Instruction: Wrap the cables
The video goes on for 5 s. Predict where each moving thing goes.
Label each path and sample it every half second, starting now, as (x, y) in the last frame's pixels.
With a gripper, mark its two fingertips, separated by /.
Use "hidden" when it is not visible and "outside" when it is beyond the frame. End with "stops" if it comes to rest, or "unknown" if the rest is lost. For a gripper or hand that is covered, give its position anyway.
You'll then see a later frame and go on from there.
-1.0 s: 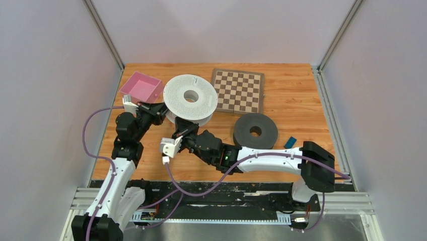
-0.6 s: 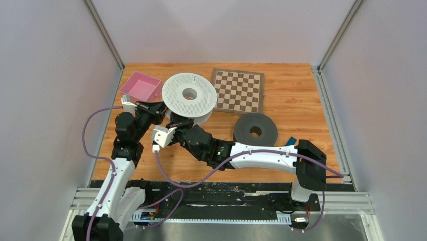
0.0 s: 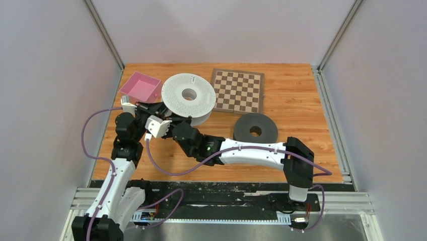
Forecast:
white cable spool: (189, 99) (189, 99) (189, 100) (189, 100) (190, 108) (187, 119) (185, 124) (183, 126) stops
robot's left gripper: (170, 101)/(170, 101) (170, 102)/(170, 102) (171, 103)/(171, 103) (171, 103)/(171, 103) (173, 108)/(173, 108) (171, 115)/(171, 115) (172, 121)/(172, 121) (168, 125)/(169, 124) stops
robot's right gripper: (175, 110)/(175, 110) (175, 116)/(177, 112) (177, 121)/(179, 116) (176, 124)/(178, 119) (177, 141)/(179, 130) (205, 150)/(214, 133) (208, 155)/(221, 134) (206, 151)/(218, 135) (205, 153)/(216, 137) (200, 147)/(210, 130) (191, 140)/(193, 131)

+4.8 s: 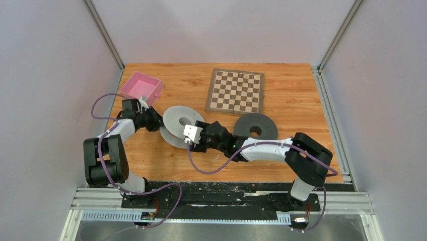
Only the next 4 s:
robot's left gripper: (167, 125)/(169, 123) (167, 124)/(168, 123) (166, 123)/(167, 121) (166, 125)/(168, 121) (165, 123)/(166, 121) (161, 125)/(162, 122) (145, 119)/(147, 116) (142, 117)/(144, 114) (145, 117)/(148, 114)
robot's right gripper: (193, 142)/(197, 128) (191, 128)/(192, 127) (192, 125)/(192, 125) (192, 126)/(193, 126) (192, 126)/(192, 126) (191, 127)/(192, 126) (185, 128)/(185, 128) (185, 140)/(186, 135) (193, 159)/(195, 139)

